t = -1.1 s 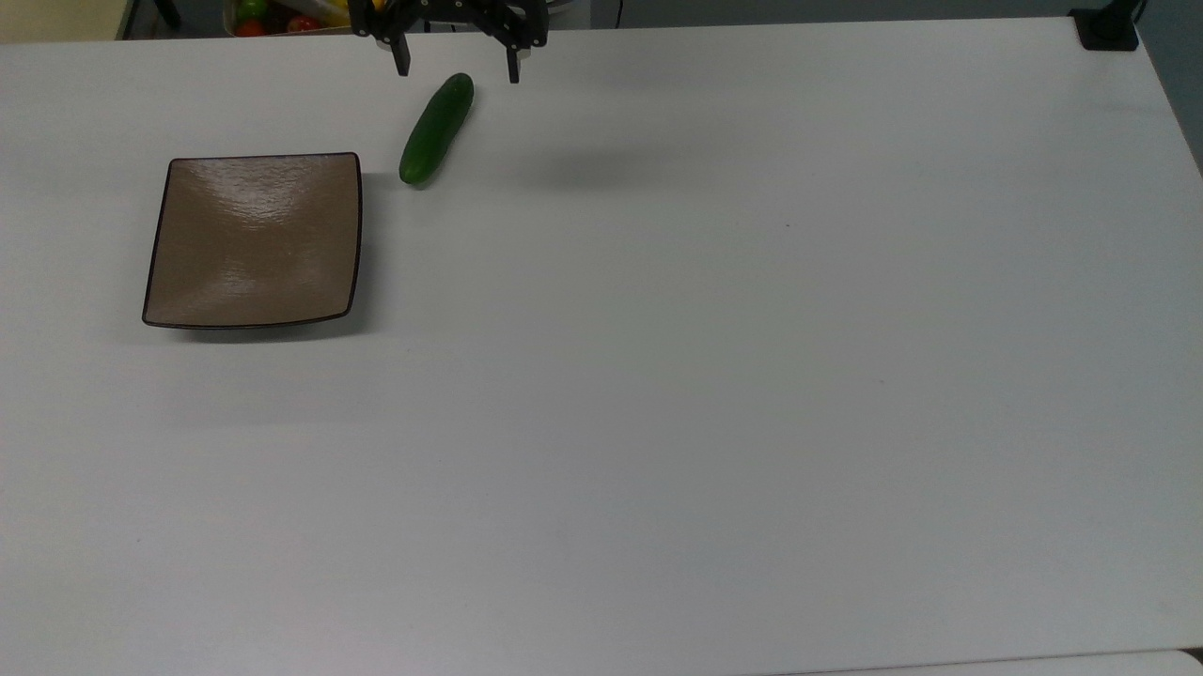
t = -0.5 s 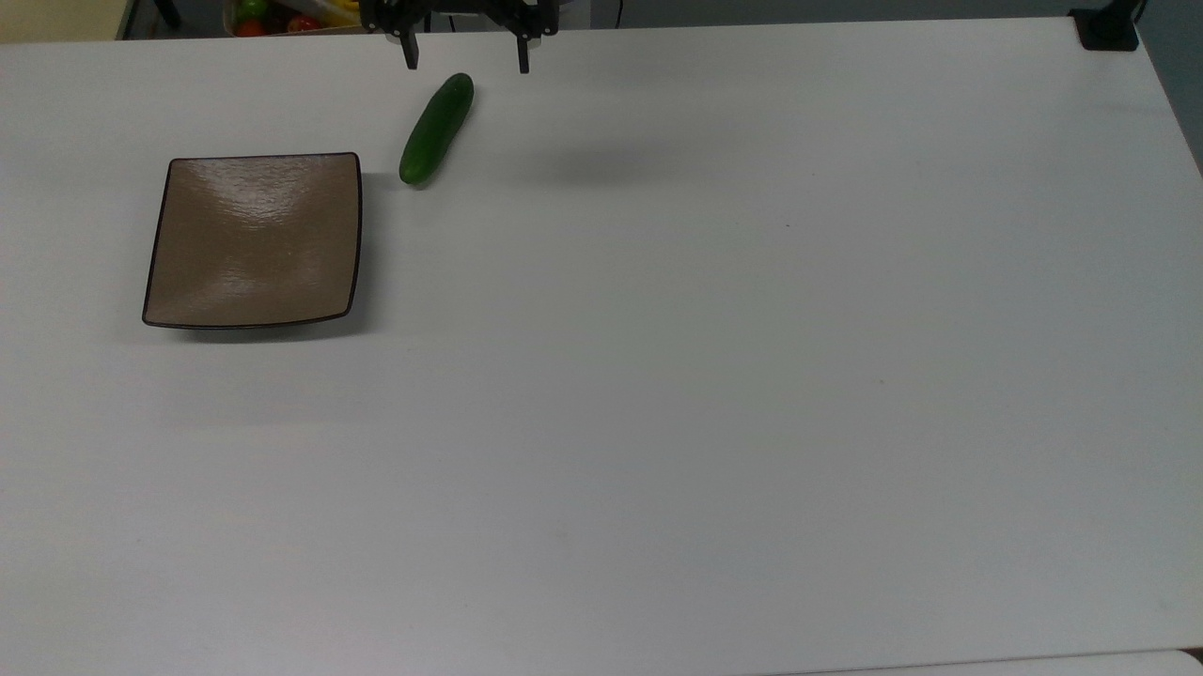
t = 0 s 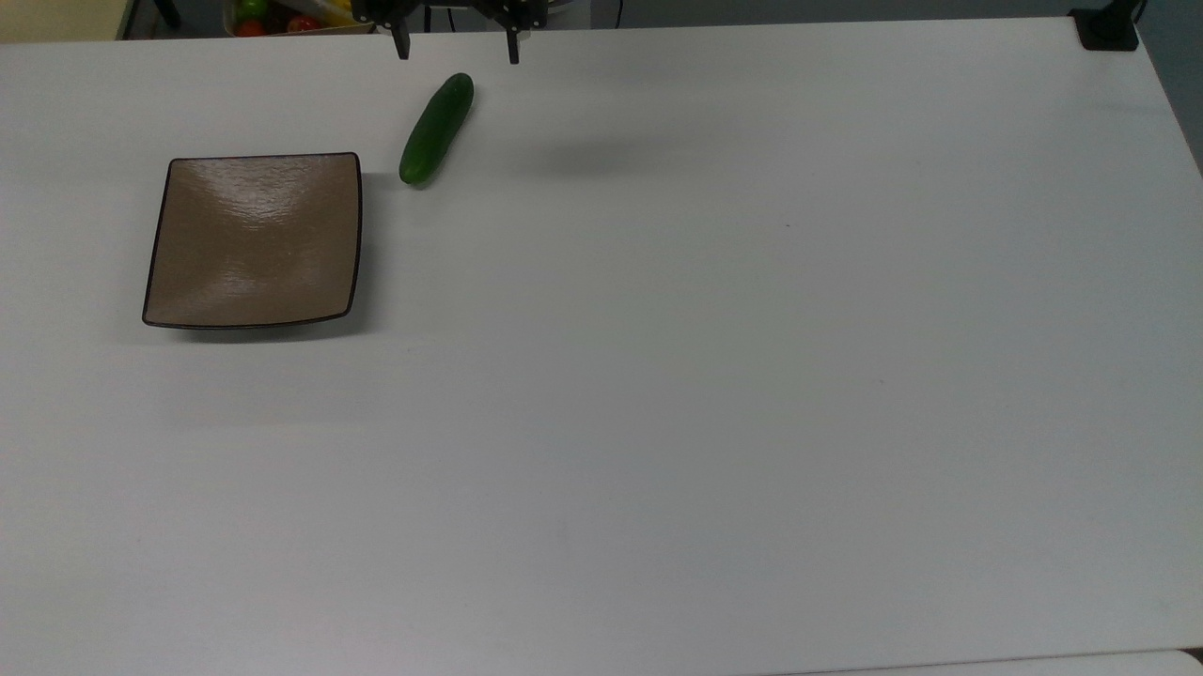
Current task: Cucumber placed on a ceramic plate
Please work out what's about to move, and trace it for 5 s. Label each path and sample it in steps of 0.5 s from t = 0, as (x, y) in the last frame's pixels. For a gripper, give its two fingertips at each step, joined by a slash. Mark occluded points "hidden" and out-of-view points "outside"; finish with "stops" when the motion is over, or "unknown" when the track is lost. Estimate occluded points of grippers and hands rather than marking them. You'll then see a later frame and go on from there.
green cucumber: (436, 130) (436, 130) (436, 130) (436, 130) (436, 130) (436, 130) (435, 129) (404, 118) (329, 151) (276, 204) (257, 237)
gripper: (409, 52)/(509, 56) (393, 11)/(494, 17) outside (366, 3)/(445, 19) (381, 63)/(453, 79) (396, 112)/(463, 126) (424, 128)/(454, 133) (396, 115)/(429, 122) (303, 132)/(336, 141) (237, 185)/(304, 210) (193, 173)/(268, 201)

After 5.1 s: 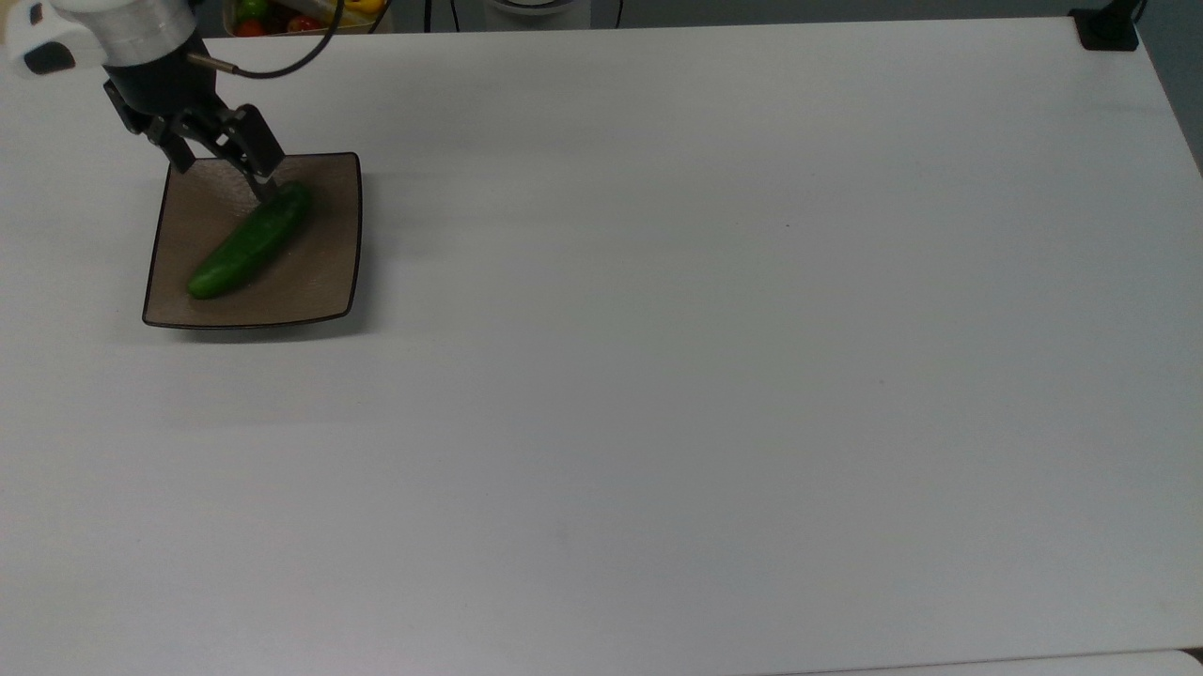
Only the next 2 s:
gripper: (190, 167)/(266, 194) (289, 147)/(374, 170) (440, 94)/(537, 106) (445, 69)/(544, 80) unknown

